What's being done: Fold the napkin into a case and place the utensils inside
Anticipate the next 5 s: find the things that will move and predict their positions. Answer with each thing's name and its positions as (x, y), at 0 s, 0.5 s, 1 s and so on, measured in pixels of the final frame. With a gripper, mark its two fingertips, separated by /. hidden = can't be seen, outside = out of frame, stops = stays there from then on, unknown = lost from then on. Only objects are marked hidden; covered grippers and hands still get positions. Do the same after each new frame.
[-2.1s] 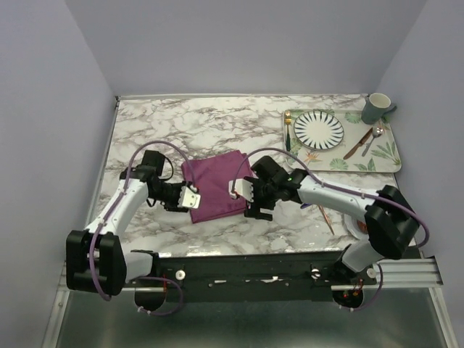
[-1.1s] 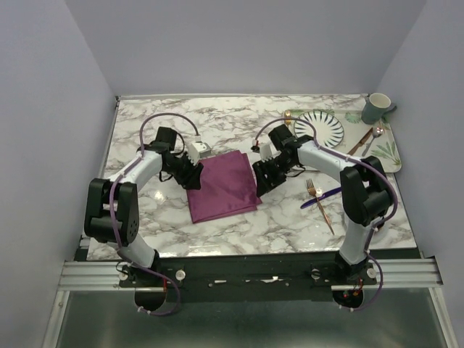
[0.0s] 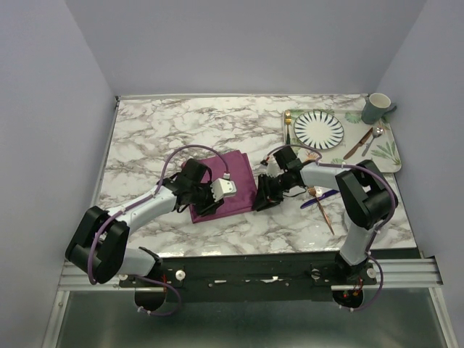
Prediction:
robot's left gripper: (214, 206)/(216, 213) (214, 209)/(215, 215) (212, 214)/(212, 215) (208, 217)/(208, 217) (204, 219)/(204, 219) (203, 220)/(203, 220) (205, 214)/(206, 223) (208, 210)/(209, 220) (229, 199)/(231, 206) (248, 201)/(249, 207) (250, 207)/(250, 207)
robot's right gripper: (253, 208)/(257, 209) (254, 210)/(254, 210) (254, 210)/(254, 210) (254, 209)/(254, 209) (255, 210)/(255, 210) (254, 210)/(257, 211) (254, 207)/(259, 209) (248, 199)/(256, 202) (250, 201)/(256, 205) stops

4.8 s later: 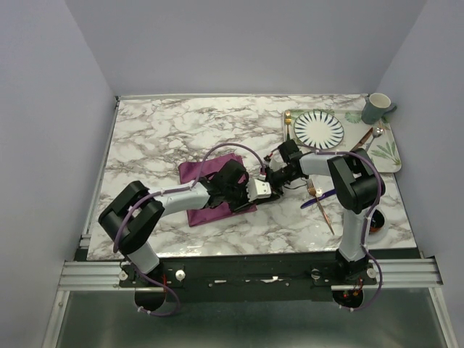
robot's left gripper: (248, 204)/(249, 209) (250, 207)/(250, 207) (251, 211)/(251, 211) (245, 204)/(247, 212) (188, 161)/(194, 162) (178, 167)/(187, 163) (180, 169)/(187, 165) (185, 167)/(185, 167) (180, 175)/(186, 172) (188, 164)/(190, 164) (194, 177)/(195, 176)
robot's right gripper: (252, 199)/(256, 203) (252, 199)/(256, 203) (252, 199)/(256, 203) (252, 199)/(256, 203) (250, 203)/(250, 203) (252, 200)/(252, 200) (253, 201)/(253, 201) (254, 201)/(254, 201) (256, 198)/(257, 198) (250, 182)/(258, 178) (235, 157)/(241, 155)

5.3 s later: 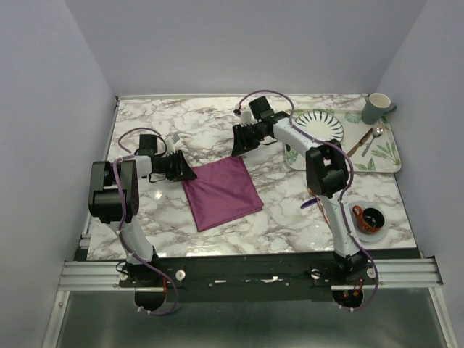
robot's left gripper: (193, 177)/(196, 176) (193, 177)/(197, 176) (193, 177)/(197, 175) (193, 177)/(196, 176) (193, 179)/(196, 178) (189, 168)/(194, 168) (193, 175)/(197, 177) (194, 176)/(198, 178) (195, 173)/(199, 175) stops
robot's right gripper: (232, 156)/(237, 155) (231, 156)/(236, 154) (232, 156)/(233, 155) (233, 155)/(233, 155) (231, 154)/(231, 154) (232, 157)/(241, 154) (251, 183)/(261, 181) (243, 161)/(249, 160) (232, 151)/(237, 150) (229, 156)/(234, 155) (229, 157)/(232, 156)

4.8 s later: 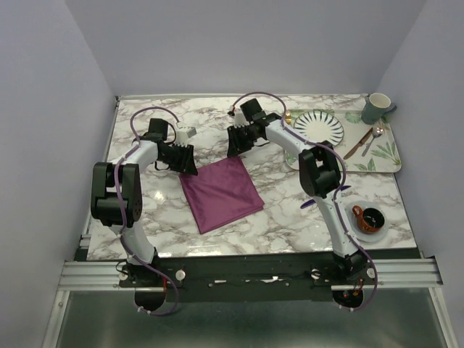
purple napkin: (220, 193) (220, 193) (220, 193) (220, 193) (220, 193) (223, 191) (228, 183) (228, 182) (227, 186) (225, 188) (222, 191)
robot's left gripper: (193, 172)/(198, 173) (192, 172)/(197, 173) (190, 177)/(195, 180) (197, 221)/(196, 232) (204, 227)/(201, 238) (205, 226)/(205, 226) (210, 205)/(210, 205) (209, 203)/(209, 203) (209, 210)/(208, 216) (206, 196)/(206, 201) (206, 213)/(207, 215)
robot's right gripper: (228, 157)/(232, 156) (230, 156)/(230, 156) (229, 158)/(234, 156) (238, 175)/(241, 174) (243, 192)/(246, 191) (244, 194)/(247, 194) (245, 195)/(248, 194) (245, 195)/(248, 194) (245, 193)/(251, 191) (261, 199)/(270, 198) (259, 197)/(261, 198)

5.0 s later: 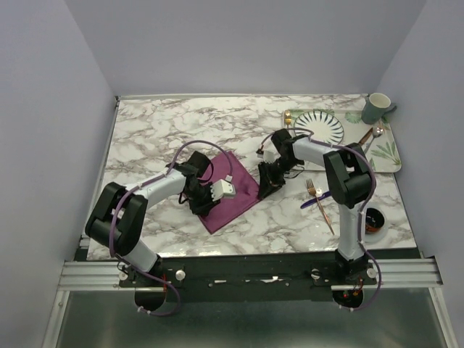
purple napkin: (222, 191) (214, 190) stops
robot's left gripper: (206, 213)/(207, 215) (211, 203)/(215, 210) (222, 203)/(228, 209) (224, 205)/(231, 211) (228, 206)/(234, 211) (230, 211)/(232, 213) (230, 214)/(230, 214) (229, 216)/(229, 216) stops
robot's right gripper: (259, 197)/(261, 198) (254, 177)/(259, 177) (253, 180)/(256, 181) (253, 183)/(255, 184) stops

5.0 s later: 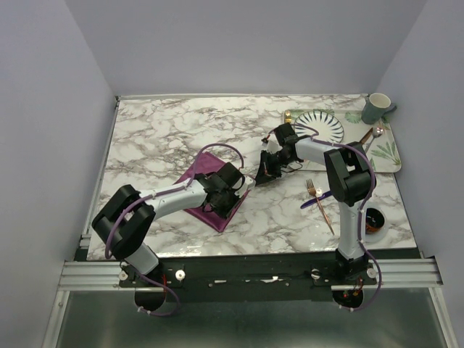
purple napkin: (212, 190) (212, 190) (212, 190) (212, 190) (211, 188) (213, 182) stops
robot's left gripper: (229, 218)/(229, 218) (228, 218)/(229, 219) (207, 180)/(219, 185) (196, 182)/(202, 181) (192, 186)/(197, 184) (195, 189)/(198, 186) (196, 188)/(198, 187) (196, 202)/(197, 201) (194, 204)/(197, 199) (192, 157)/(202, 159) (206, 151)/(213, 147)
robot's right gripper: (254, 184)/(254, 184) (254, 184)/(254, 184) (252, 181)/(257, 183) (250, 180)/(259, 183) (250, 178)/(250, 178) (246, 161)/(254, 161) (234, 170)/(241, 171) (223, 205)/(230, 208) (225, 208)/(233, 210) (224, 162)/(232, 162) (231, 152)/(240, 159)

